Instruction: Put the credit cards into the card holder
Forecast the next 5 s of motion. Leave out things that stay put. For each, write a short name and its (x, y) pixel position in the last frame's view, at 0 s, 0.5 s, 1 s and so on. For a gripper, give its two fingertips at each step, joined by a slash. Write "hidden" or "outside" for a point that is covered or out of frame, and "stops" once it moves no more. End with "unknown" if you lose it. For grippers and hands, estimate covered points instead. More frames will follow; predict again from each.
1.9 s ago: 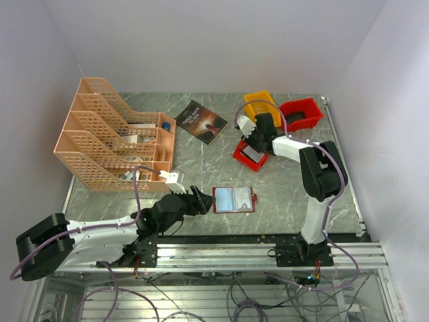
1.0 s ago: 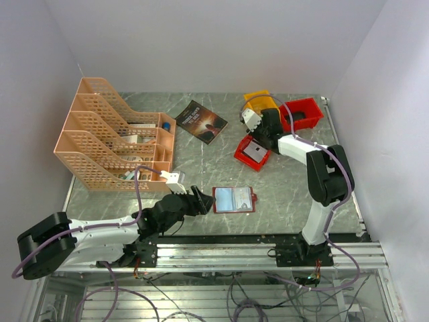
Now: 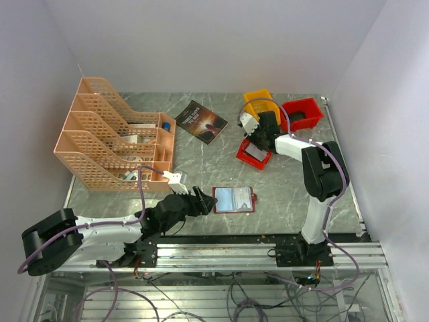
red bin of cards: (255, 152) (257, 150) (258, 149) (259, 147) (260, 144) stops
silver credit card: (256, 152) (258, 149) (259, 148) (260, 146) (260, 144) (261, 140) (264, 137) (266, 134) stops
robot's right gripper: (258, 142)/(260, 139) (260, 136)/(263, 133) (261, 131)/(264, 129) (261, 128)/(264, 125) (262, 132)/(262, 132) (262, 124)/(263, 124) (266, 130)/(267, 130) stops

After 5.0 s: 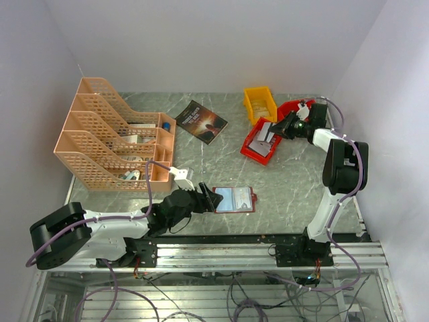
silver credit card: (266, 132) (265, 131) (264, 132) (264, 132) (263, 134) (257, 148) (247, 169) (242, 184) (241, 196) (239, 187) (237, 186)
robot's left gripper: (208, 196)/(222, 196) (208, 195)/(222, 195) (208, 195)/(222, 195) (209, 194)/(222, 194) (207, 192)/(219, 193) (209, 187)/(220, 192) (216, 189)/(227, 195) (223, 185)/(232, 195) (224, 195)/(233, 214) (215, 185)/(226, 192) (227, 189)/(233, 192)
robot's right gripper: (269, 130)/(270, 130) (264, 130)/(265, 130) (262, 131)/(264, 132) (264, 132)/(264, 132) (271, 119)/(271, 119) (260, 148)/(260, 148) (250, 165)/(250, 164) (246, 186)/(246, 185) (245, 198)/(245, 197) (240, 181)/(240, 181) (238, 181)/(238, 181)

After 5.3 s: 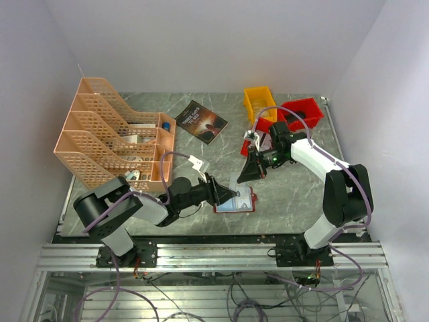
silver credit card: (237, 185) (234, 186) (234, 187) (235, 186) (236, 185) (241, 192) (241, 198) (240, 198) stops
robot's left gripper: (232, 191)/(236, 193) (235, 196)/(235, 196) (234, 197)/(234, 197) (235, 195)/(235, 195) (229, 196)/(231, 197) (213, 190)/(220, 193) (210, 194)/(220, 195) (223, 198)/(228, 198) (220, 203)/(222, 203) stops
robot's right gripper: (237, 181)/(237, 181) (236, 181)/(236, 179) (236, 179)/(236, 178) (236, 179)/(235, 177) (236, 178)/(236, 177) (244, 183)/(244, 183) (243, 189)/(243, 189) (242, 189)/(242, 189) (242, 189)/(242, 190) stops

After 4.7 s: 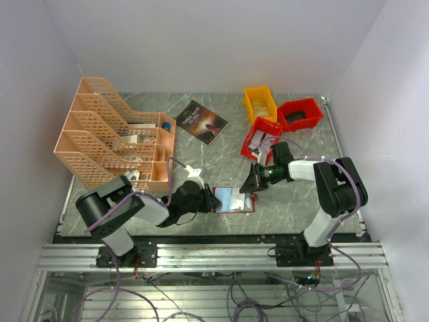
robot's left gripper: (220, 203)/(221, 203) (220, 203)/(221, 203) (219, 203)/(220, 203) (219, 203)/(220, 203) (230, 197)/(232, 197) (244, 198)/(246, 198) (241, 199)/(243, 199) (239, 198)/(241, 198) (237, 198)/(239, 197) (236, 197)/(239, 196) (233, 197)/(239, 195)
robot's right gripper: (240, 191)/(240, 191) (239, 191)/(239, 192) (237, 191)/(238, 191) (232, 191)/(233, 191) (230, 192)/(231, 192) stops

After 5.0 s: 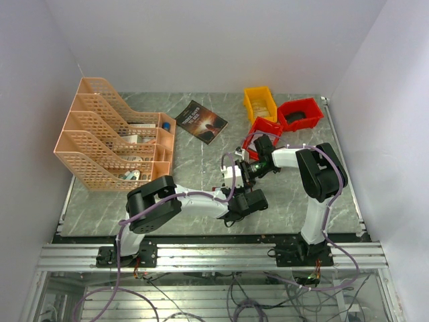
robot's left gripper: (233, 197)/(239, 195) (229, 196)/(235, 195) (227, 195)/(233, 194) (225, 195)/(232, 197) (216, 188)/(224, 190) (209, 193)/(212, 193) (209, 197)/(212, 197) (218, 203)/(220, 204) (212, 199)/(216, 200) (215, 196)/(222, 196) (218, 200)/(224, 199)
robot's right gripper: (229, 191)/(232, 192) (224, 185)/(232, 188) (228, 183)/(238, 181) (237, 171)/(247, 166) (244, 174)/(248, 157) (238, 189)/(238, 188) (237, 192)/(237, 192) (238, 188)/(238, 188) (241, 191)/(241, 190) stops

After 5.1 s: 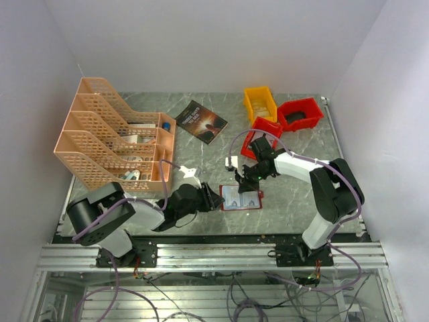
silver credit card: (231, 198) (231, 198) (231, 198) (231, 198) (231, 198) (232, 197) (235, 197) (239, 196) (243, 196) (246, 196) (249, 195)
robot's left gripper: (219, 199)/(224, 199) (222, 198)/(225, 198) (222, 198)/(226, 198) (222, 198)/(227, 198) (224, 199)/(229, 198) (227, 199)/(232, 198) (233, 195)/(238, 195) (246, 194)/(252, 195) (246, 191)/(253, 193) (219, 182)/(231, 186) (203, 184)/(214, 186)
robot's right gripper: (238, 192)/(238, 191) (237, 191)/(237, 191) (237, 192)/(237, 192) (237, 192)/(237, 192) (237, 192)/(237, 192) (237, 193)/(237, 192) (242, 180)/(242, 177) (258, 163)/(259, 159) (263, 160)/(264, 156) (262, 150)/(266, 146) (257, 140)/(264, 139)

